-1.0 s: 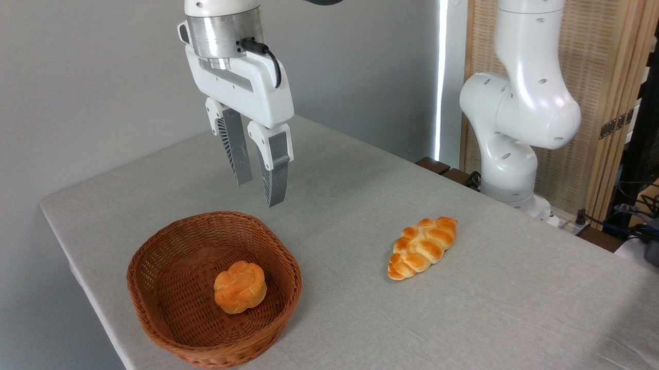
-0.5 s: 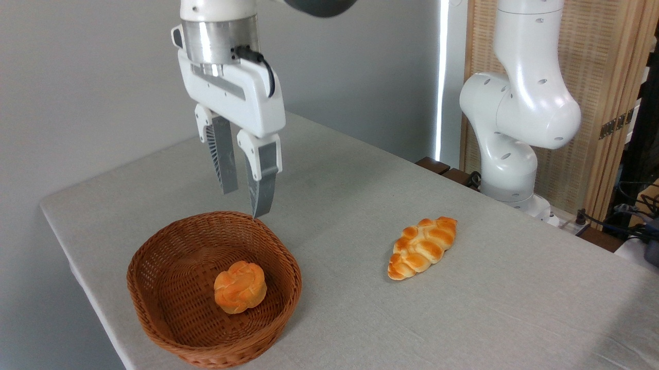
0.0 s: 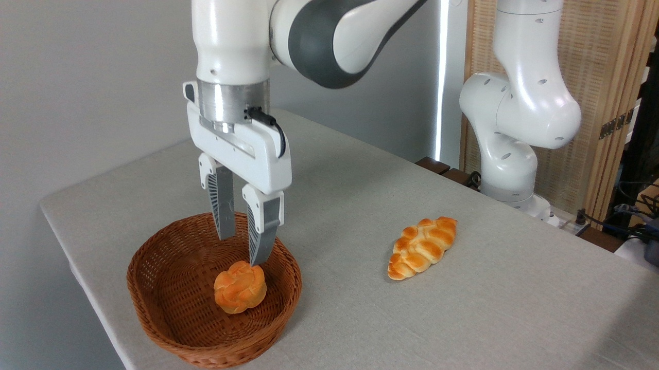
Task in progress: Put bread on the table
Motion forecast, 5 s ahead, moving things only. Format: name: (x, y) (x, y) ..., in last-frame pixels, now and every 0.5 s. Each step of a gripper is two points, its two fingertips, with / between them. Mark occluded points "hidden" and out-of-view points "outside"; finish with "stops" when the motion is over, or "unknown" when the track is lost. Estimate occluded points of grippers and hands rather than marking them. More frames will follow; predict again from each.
round orange bread roll: (240, 287) (240, 287) (240, 287) (240, 286) (240, 286) (240, 286) (238, 286) (239, 276) (251, 234) (281, 206) (311, 199)
white gripper with gray fingers: (228, 237)/(259, 263) (232, 262)/(261, 290) (233, 268)/(258, 293) (233, 270)/(256, 294) (233, 273)/(254, 294) (233, 275)/(252, 294) (234, 277)/(249, 291) (235, 265)/(250, 279) (248, 221)/(264, 235) (277, 195)/(292, 209) (309, 192)/(319, 203)

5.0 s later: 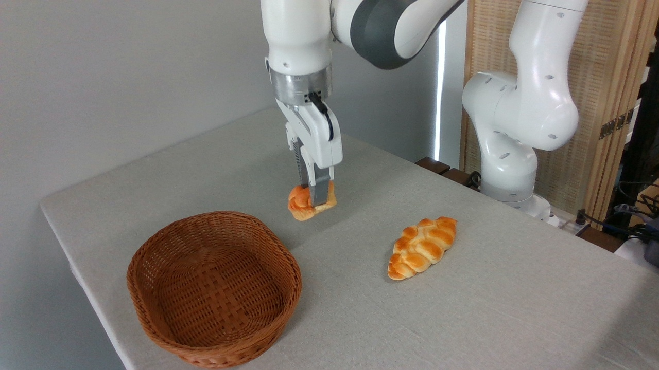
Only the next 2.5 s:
round orange bread roll: (311, 199) (316, 203) (338, 240) stops
white gripper with gray fingers: (309, 192)/(319, 203) (315, 198)/(324, 210) (312, 190)/(326, 215) (291, 178)/(309, 206) (238, 166)/(267, 191) (248, 177)/(281, 198)

